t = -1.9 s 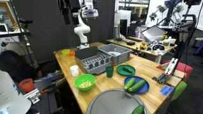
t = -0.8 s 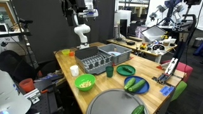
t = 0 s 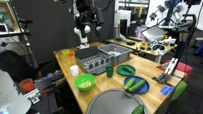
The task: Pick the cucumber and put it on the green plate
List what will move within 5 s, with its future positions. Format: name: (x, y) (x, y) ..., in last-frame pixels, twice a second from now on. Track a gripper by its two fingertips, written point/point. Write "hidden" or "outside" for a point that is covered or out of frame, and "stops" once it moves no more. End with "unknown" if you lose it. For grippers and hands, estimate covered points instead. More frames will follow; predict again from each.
gripper: (99, 36)/(85, 38) (99, 36)/(85, 38) (106, 52)/(93, 50) (112, 64)/(99, 60) (112, 64)/(99, 59) (114, 76)/(103, 69) (128, 93)/(116, 85) (132, 95)/(119, 86) (131, 97)/(119, 88) (141, 112)/(128, 101) outside/(132, 110)

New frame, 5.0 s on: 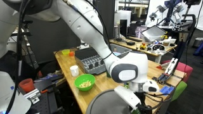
dark green cucumber: (138, 111) (138, 111) (138, 112) (140, 112) (148, 94) (141, 82) (140, 76) (139, 70) (137, 62) (133, 62) (130, 63)
gripper: outside/(132, 110) outside/(135, 113) outside outside/(142, 113) (156, 95)/(150, 92) (147, 81)/(142, 79) (146, 80)/(141, 78) (145, 75)/(140, 74) (140, 62)/(136, 62) (132, 62)/(129, 63) (132, 63)/(129, 64)

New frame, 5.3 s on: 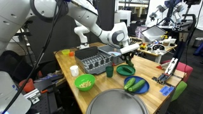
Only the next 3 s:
dark green cucumber: (129, 62) (124, 66) (125, 66) (126, 68) (126, 69) (126, 70) (125, 71)
gripper: (131, 62)/(127, 63) (123, 65)/(121, 66) (125, 66)/(124, 68) (125, 68)/(123, 70) (125, 69)/(124, 71) (126, 69)/(124, 71) (129, 62)/(125, 67)

